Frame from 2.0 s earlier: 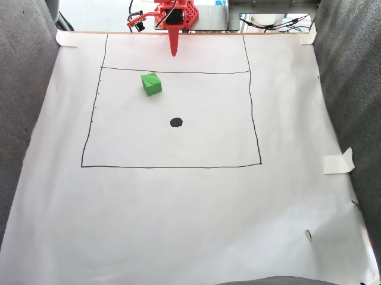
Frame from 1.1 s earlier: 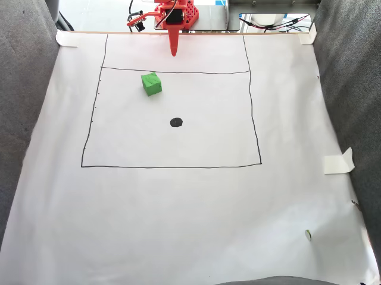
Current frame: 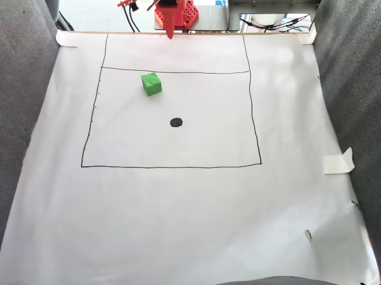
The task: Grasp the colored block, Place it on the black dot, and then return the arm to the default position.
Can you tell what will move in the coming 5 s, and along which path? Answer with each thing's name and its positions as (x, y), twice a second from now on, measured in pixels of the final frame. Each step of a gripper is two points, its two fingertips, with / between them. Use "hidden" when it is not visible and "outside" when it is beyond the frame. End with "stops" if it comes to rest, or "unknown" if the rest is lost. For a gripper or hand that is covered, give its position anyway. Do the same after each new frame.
gripper: (170, 37)/(170, 37) (138, 54)/(138, 54) (132, 59)/(132, 59) (151, 73)/(151, 73) (156, 72)/(155, 72) (157, 70)/(144, 75) (159, 68)/(136, 78) (160, 72)/(140, 82) (162, 77)/(148, 84) (161, 78)/(155, 81) (155, 90)/(150, 93)

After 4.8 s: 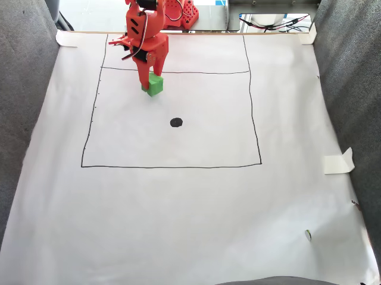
green cube block: (152, 84) (158, 86) (163, 88) (168, 95) (172, 107) (176, 112) (178, 116) (176, 118) stops
gripper: (156, 85)/(150, 88) (158, 91)/(155, 95) (169, 86)/(166, 91) (166, 93)/(163, 99) (176, 106)/(174, 112) (179, 109)/(176, 115) (179, 110)/(176, 116) (175, 112)/(172, 118) (175, 114)/(171, 120) (175, 113)/(166, 129) (174, 105)/(164, 123)

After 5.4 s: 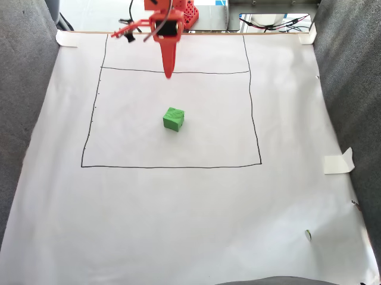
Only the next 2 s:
gripper: (172, 75)/(168, 80) (164, 69)/(164, 69) (171, 63)/(171, 63) (175, 62)/(175, 62) (176, 57)/(176, 57)

